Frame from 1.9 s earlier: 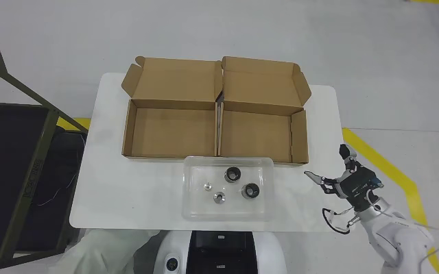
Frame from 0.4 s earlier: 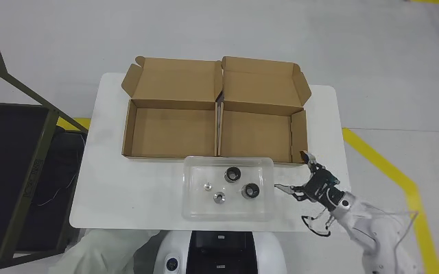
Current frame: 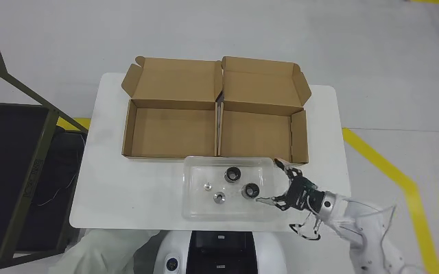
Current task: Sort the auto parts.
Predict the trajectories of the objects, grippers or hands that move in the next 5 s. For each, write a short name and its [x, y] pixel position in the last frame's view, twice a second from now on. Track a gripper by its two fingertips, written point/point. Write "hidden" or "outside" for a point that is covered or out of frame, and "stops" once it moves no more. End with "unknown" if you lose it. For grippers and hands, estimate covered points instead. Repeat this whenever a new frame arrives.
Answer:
dark metal cylindrical bushing: [250, 191] [250, 191] [250, 191] [250, 191] [250, 191] [250, 191] [250, 191] [249, 189] [250, 185] [249, 174] [247, 156]
robot's right gripper: [256, 202]/[276, 158] [241, 217]/[250, 169] [242, 215]/[246, 169] [248, 211]/[251, 169] [250, 208]/[252, 169] [248, 208]/[249, 172] [249, 204]/[250, 178] [249, 196]/[249, 179] [249, 194]/[250, 176] [248, 183]/[251, 164] [240, 164]/[246, 144]

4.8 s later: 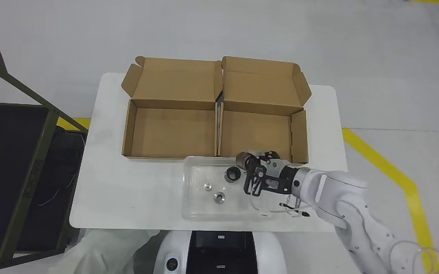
dark metal cylindrical bushing: [247, 162] [248, 147] [249, 132] [261, 129] [260, 130] [250, 131] [240, 133] [239, 134] [238, 134] [236, 132] [235, 131]
robot's right gripper: [245, 171]/[250, 152] [235, 151]/[243, 130] [240, 142]/[251, 120] [253, 141]/[269, 117] [254, 141]/[270, 117] [236, 139]/[247, 119] [235, 139]/[244, 122] [233, 143]/[239, 128] [231, 140]/[237, 126] [230, 138]/[236, 124] [228, 143]/[241, 110]

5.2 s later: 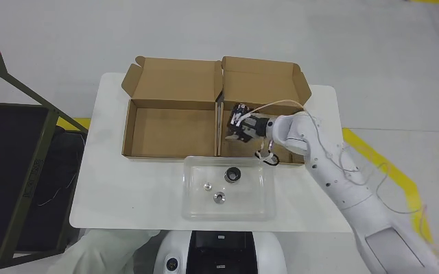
dark metal cylindrical bushing: [233, 175] [233, 175] [233, 175] [233, 175] [233, 175] [233, 175] [232, 175] [232, 176] [229, 173] [230, 157] [252, 134]
robot's right gripper: [226, 140]/[240, 105] [225, 160]/[238, 115] [229, 195]/[236, 145] [231, 208]/[237, 161] [231, 206]/[236, 163] [230, 199]/[234, 162] [229, 194]/[233, 161] [229, 186]/[231, 166] [226, 180]/[229, 162] [223, 170]/[227, 149] [244, 141]/[253, 118]

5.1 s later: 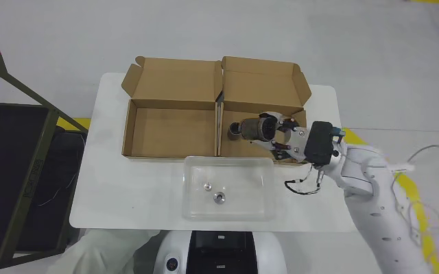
dark metal cylindrical bushing: [258, 129] [295, 121] [299, 124] [277, 126] [262, 127] [257, 128] [255, 131] [253, 134] [251, 137] stops
robot's right gripper: [251, 140]/[260, 116] [290, 133]/[301, 107] [297, 137]/[309, 109] [267, 136]/[277, 113] [254, 133]/[262, 116] [250, 134]/[258, 120] [249, 136]/[257, 122] [245, 140]/[253, 127] [243, 143]/[253, 128] [243, 143]/[256, 121] [238, 148]/[252, 118]

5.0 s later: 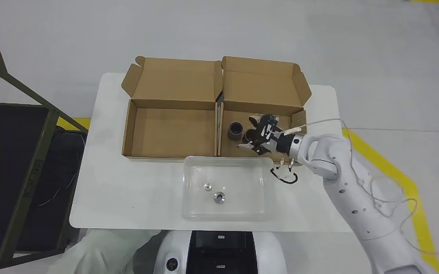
large silver metal bushing: [219, 198] [219, 198] [219, 198] [219, 198] [219, 198] [219, 197] [217, 196] [217, 185] [224, 162] [245, 139] [262, 132]
robot's right gripper: [238, 148]/[252, 118] [220, 183]/[227, 144] [221, 203]/[223, 163] [222, 213]/[221, 176] [222, 217]/[219, 184] [220, 210]/[218, 186] [217, 201]/[216, 191] [216, 192]/[216, 182] [221, 168]/[223, 156] [239, 146]/[243, 133] [261, 139]/[267, 125]

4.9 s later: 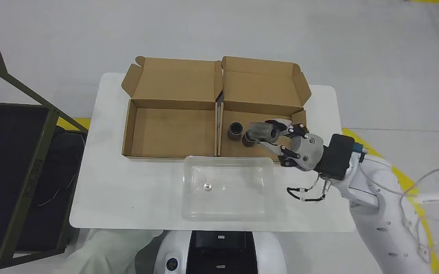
large silver metal bushing: [263, 132] [259, 134] [246, 138] [233, 143] [219, 148] [215, 147] [201, 144] [186, 142] [181, 137] [177, 135] [176, 136]
robot's right gripper: [259, 139]/[265, 125] [254, 140]/[260, 127] [222, 155]/[225, 143] [216, 153]/[218, 143] [216, 154]/[218, 143] [211, 153]/[214, 143] [197, 148]/[200, 139] [182, 144]/[185, 135] [176, 134]/[179, 126] [174, 137]/[178, 129] [173, 141]/[178, 130]

